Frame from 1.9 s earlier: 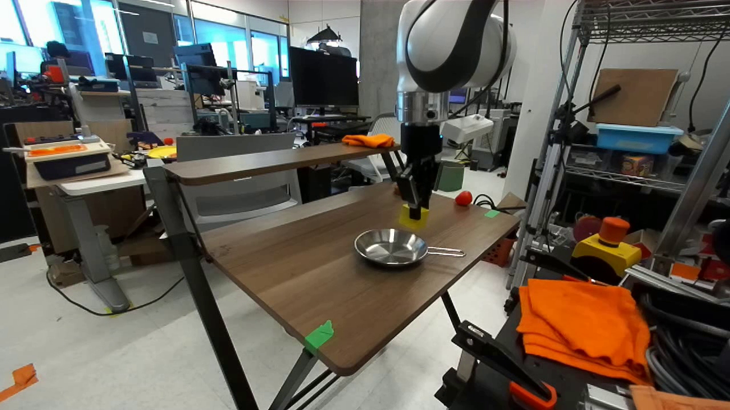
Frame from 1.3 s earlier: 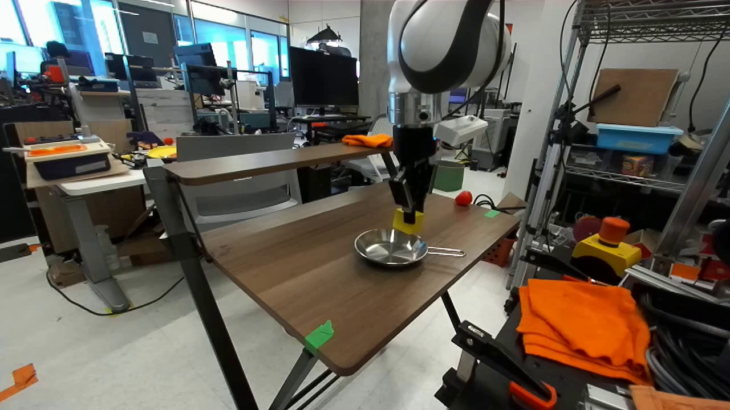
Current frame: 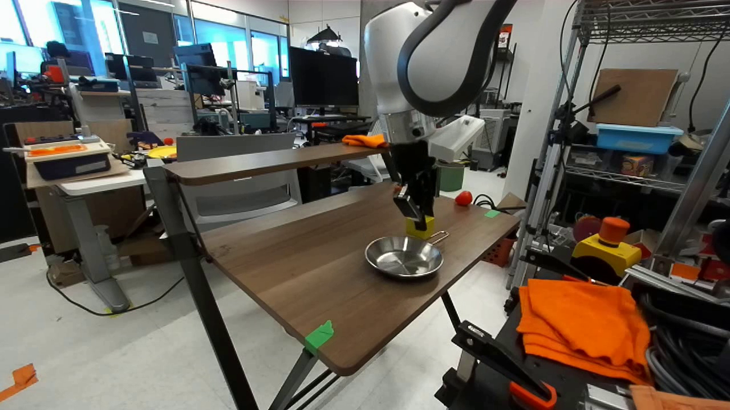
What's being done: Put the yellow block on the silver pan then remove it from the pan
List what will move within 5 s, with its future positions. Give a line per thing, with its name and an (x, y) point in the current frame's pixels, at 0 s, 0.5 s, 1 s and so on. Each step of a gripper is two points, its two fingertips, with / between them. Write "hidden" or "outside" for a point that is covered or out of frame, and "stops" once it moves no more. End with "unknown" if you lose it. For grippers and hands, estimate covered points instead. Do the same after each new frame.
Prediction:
yellow block: (420, 227) (414, 222) (423, 195) (418, 195) (413, 195) (431, 203) (431, 219) (429, 223) (424, 227) (412, 230) (419, 228)
gripper: (428, 220)/(422, 228) (422, 219)/(415, 226) (431, 189)/(425, 198) (417, 170)/(409, 180) (424, 188)/(414, 197) (443, 198)/(434, 205) (442, 216)/(432, 220) (450, 219)/(441, 223) (433, 224)/(425, 229) (421, 225)/(413, 230) (429, 224)/(421, 229)

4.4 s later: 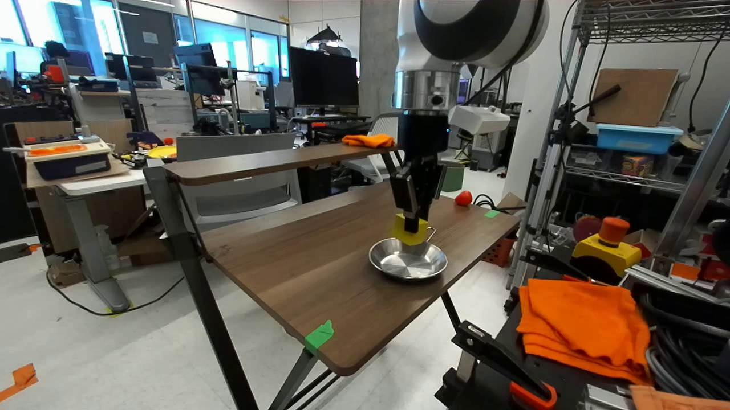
yellow block: (411, 230) (418, 228) (422, 230) (426, 232) (429, 235) (431, 236) (421, 249) (411, 262) stops
gripper: (420, 225)/(412, 230) (427, 224)/(419, 229) (434, 229)/(427, 234) (435, 232)/(427, 236) (440, 230)/(433, 235) (442, 231)/(435, 237) (440, 226)/(429, 235) (444, 217)/(423, 233) (441, 212)/(421, 231) (429, 206)/(409, 227) (432, 206)/(412, 227)

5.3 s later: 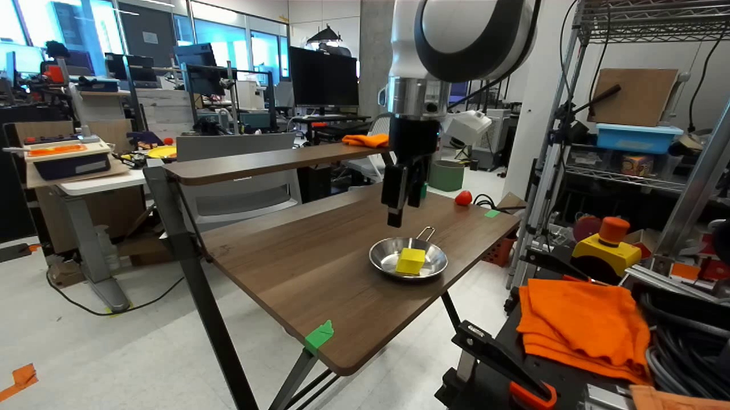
gripper: (412, 207)/(395, 225) (406, 213)/(389, 229) (424, 220)/(409, 237) (432, 224)/(420, 242) (422, 235)/(412, 255) (419, 240)/(411, 259) (417, 249)/(413, 256) (416, 247)/(413, 255) (418, 236)/(410, 255) (426, 237)/(417, 258) (424, 236)/(415, 256)

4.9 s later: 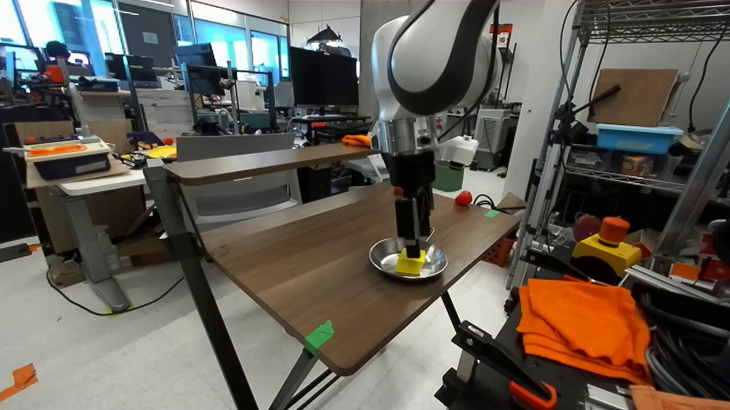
gripper: (425, 236)/(415, 256) (422, 246)/(416, 258) (416, 248)/(416, 249) (418, 245)/(414, 252) (418, 237)/(410, 256) (418, 238)/(409, 259) (425, 236)/(417, 259) (425, 234)/(420, 259) (412, 234)/(404, 258) (409, 233)/(399, 256) (410, 246)/(405, 260)

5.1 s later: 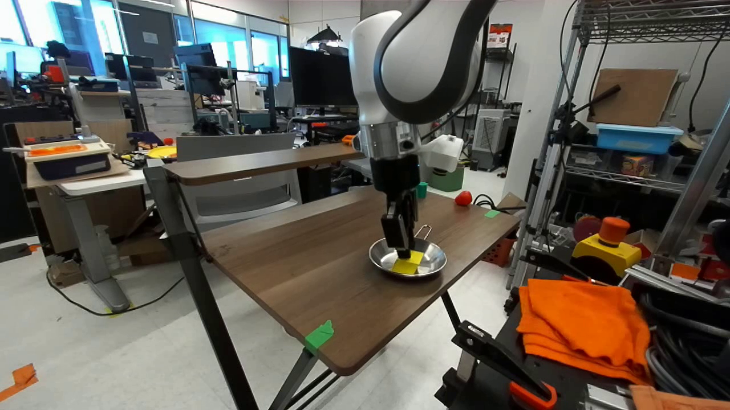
gripper: (409, 248)/(405, 258) (408, 252)/(407, 254) (410, 243)/(403, 259) (402, 235)/(394, 260) (401, 236)/(392, 259) (393, 238)/(385, 255) (395, 244)/(387, 261) (413, 244)/(407, 262) (437, 245)/(436, 267) (420, 233)/(421, 258) (398, 223)/(398, 253)

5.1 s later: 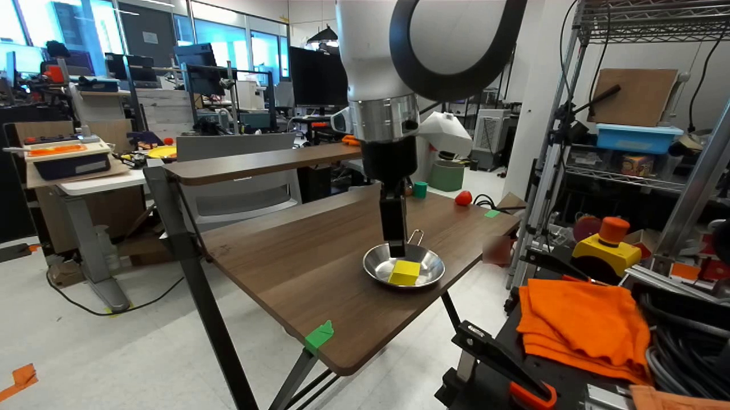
gripper: (398, 224)/(398, 254) (413, 220)/(407, 250) (418, 219)/(406, 249) (421, 224)/(402, 254) (428, 243)/(411, 276) (427, 249)/(412, 282) (419, 245)/(404, 277) (411, 254)/(394, 281) (410, 251)/(391, 275) (413, 249)/(393, 272) (427, 239)/(409, 268)

